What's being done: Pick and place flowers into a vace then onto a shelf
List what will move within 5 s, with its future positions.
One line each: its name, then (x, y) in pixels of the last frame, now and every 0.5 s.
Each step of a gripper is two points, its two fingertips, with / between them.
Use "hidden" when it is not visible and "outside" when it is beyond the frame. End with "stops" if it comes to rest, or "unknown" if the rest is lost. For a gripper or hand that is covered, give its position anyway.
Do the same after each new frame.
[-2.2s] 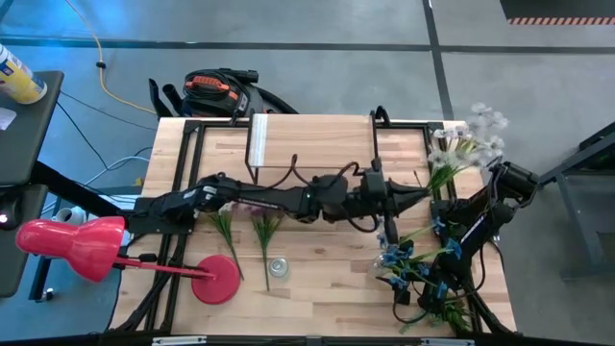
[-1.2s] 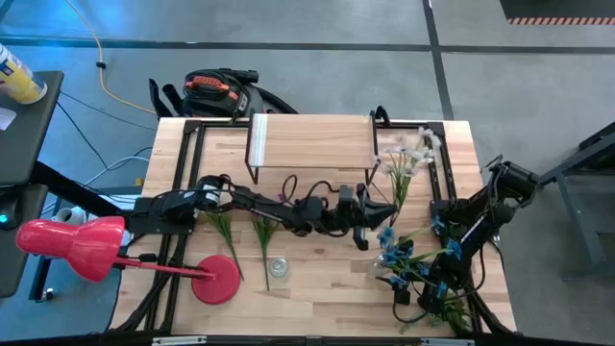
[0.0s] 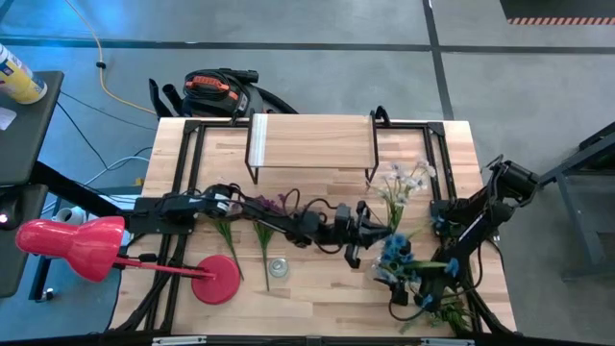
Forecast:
white flower bunch: (403, 200) (414, 215) (426, 230) (430, 239) (419, 238) (397, 232) (391, 228) (387, 226) (382, 225) (377, 221) (372, 212)
blue flower bunch: (411, 261) (408, 263) (404, 264) (403, 264) (405, 261) (404, 252) (402, 250) (398, 248) (395, 246) (391, 242) (385, 234)
clear glass vase: (381, 268) (381, 268) (381, 268) (381, 268) (381, 268) (380, 266) (377, 263) (373, 260) (370, 258) (366, 254) (362, 249)
robot's left gripper: (391, 231)/(390, 233) (394, 239)/(394, 242) (397, 249)/(397, 251) (393, 259)/(394, 264) (384, 251)/(385, 257) (368, 255)/(372, 267) (359, 242)/(366, 254) (354, 236)/(360, 244) (360, 241)/(365, 249) (351, 236)/(357, 244) (349, 234)/(355, 242)
robot's right gripper: (376, 278)/(378, 261) (374, 275)/(376, 259) (373, 274)/(375, 258) (373, 274)/(375, 258) (374, 275)/(376, 258) (374, 273)/(376, 257) (370, 269)/(373, 253) (367, 266)/(371, 250) (362, 257)/(366, 241) (359, 255)/(364, 240) (357, 251)/(363, 236)

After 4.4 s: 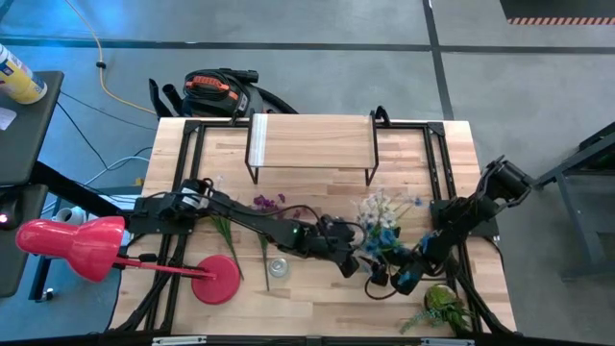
white flower bunch: (379, 223) (373, 214) (371, 207) (371, 205) (368, 186) (366, 118) (368, 89) (369, 84) (379, 78) (378, 84) (378, 84)
blue flower bunch: (392, 244) (385, 235) (383, 228) (382, 227) (378, 211) (372, 144) (368, 113) (367, 107) (372, 98) stops
clear glass vase: (367, 256) (362, 250) (361, 245) (360, 244) (355, 227) (351, 173) (350, 143) (347, 138) stops
robot's left gripper: (352, 238)/(358, 246) (349, 235)/(355, 242) (343, 227)/(348, 235) (334, 211)/(341, 218) (316, 199)/(324, 206) (289, 218)/(297, 225) (270, 226)/(278, 232) stops
robot's right gripper: (360, 256)/(364, 240) (357, 252)/(363, 237) (356, 249)/(362, 235) (355, 247)/(361, 234) (351, 229)/(357, 215) (346, 177)/(355, 165) (347, 148)/(357, 138) (341, 147)/(351, 136) (342, 151)/(355, 137) (342, 151)/(355, 136) (344, 158)/(357, 141)

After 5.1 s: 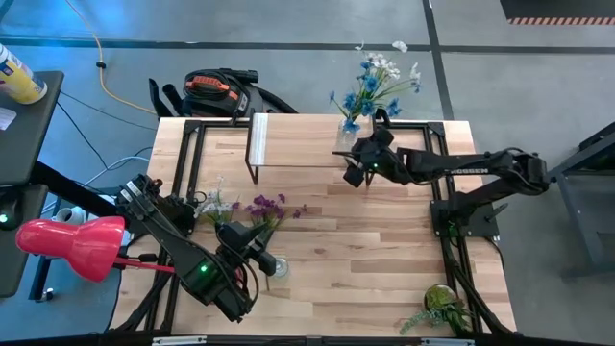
robot's left gripper: (266, 223)/(274, 229) (268, 217)/(277, 222) (274, 231)/(283, 235) (266, 252)/(274, 255) (250, 273)/(258, 278) (237, 247)/(246, 250) (234, 240)/(242, 243) (242, 237)/(250, 238) (254, 240)/(262, 242) (255, 251)/(262, 252) (254, 254)/(262, 254)
robot's right gripper: (345, 158)/(358, 141) (366, 184)/(378, 165) (381, 223)/(389, 205) (375, 250)/(378, 230) (371, 237)/(375, 218) (369, 231)/(376, 214) (369, 223)/(378, 207) (370, 224)/(378, 206) (373, 233)/(378, 216) (379, 252)/(383, 237) (375, 244)/(381, 228)

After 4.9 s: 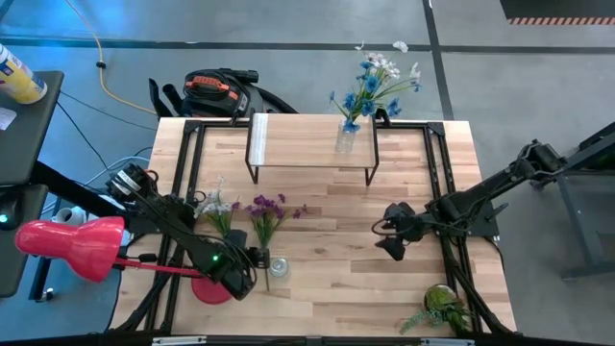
robot's left gripper: (254, 253)/(262, 253) (256, 256)/(264, 256) (256, 256)/(264, 256) (256, 257)/(264, 257) (256, 257)/(264, 257) (256, 256)/(264, 257) (266, 262)/(272, 265) (259, 266)/(266, 270) (259, 266)/(266, 270) (260, 266)/(267, 269) (268, 281)/(273, 286)

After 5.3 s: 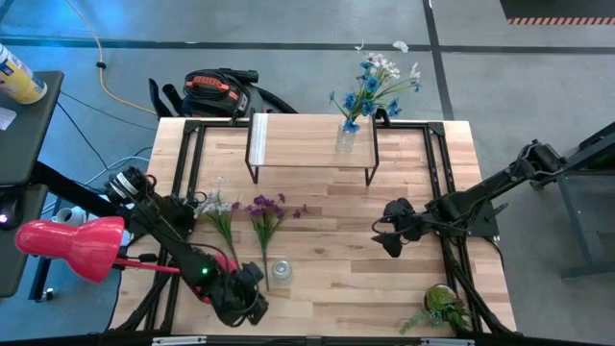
clear glass vase: (282, 271) (282, 271) (286, 266) (297, 253) (305, 245) stops
robot's left gripper: (264, 299)/(269, 305) (260, 293)/(265, 300) (271, 276)/(276, 283) (288, 250)/(294, 255) (283, 264)/(289, 269) (283, 264)/(289, 268) (285, 269)/(293, 270) (291, 271)/(298, 271) (291, 271)/(298, 270) (292, 268)/(299, 267) (294, 262)/(301, 264)
robot's right gripper: (372, 238)/(378, 222) (363, 239)/(366, 222) (357, 244)/(358, 223) (355, 239)/(355, 218) (350, 221)/(355, 202) (350, 216)/(357, 197) (354, 214)/(361, 195) (354, 215)/(360, 195) (354, 215)/(360, 195) (354, 215)/(360, 196) (354, 225)/(357, 205)

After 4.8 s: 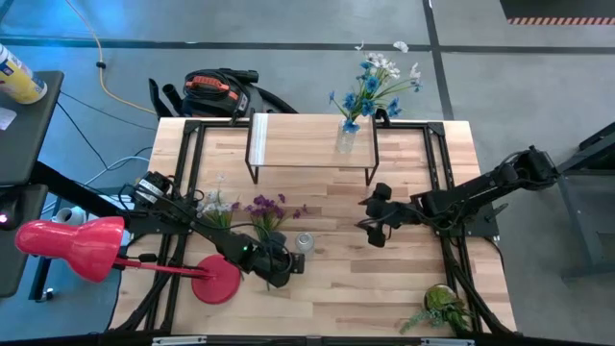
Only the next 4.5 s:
clear glass vase: (305, 244) (305, 244) (305, 244) (305, 243) (307, 239) (312, 233) (313, 228) (311, 226) stops
robot's left gripper: (294, 263)/(301, 263) (295, 259)/(300, 264) (296, 254)/(300, 262) (296, 244)/(301, 251) (298, 244)/(301, 253) (302, 236)/(305, 244) (286, 239)/(292, 246) (278, 233)/(285, 237) (276, 240)/(284, 244) (256, 252)/(264, 253)
robot's right gripper: (355, 224)/(358, 205) (352, 232)/(354, 213) (342, 247)/(340, 226) (323, 256)/(320, 235) (307, 254)/(305, 234) (306, 243)/(306, 223) (309, 237)/(310, 221) (305, 238)/(306, 217) (304, 232)/(305, 217) (304, 232)/(306, 215)

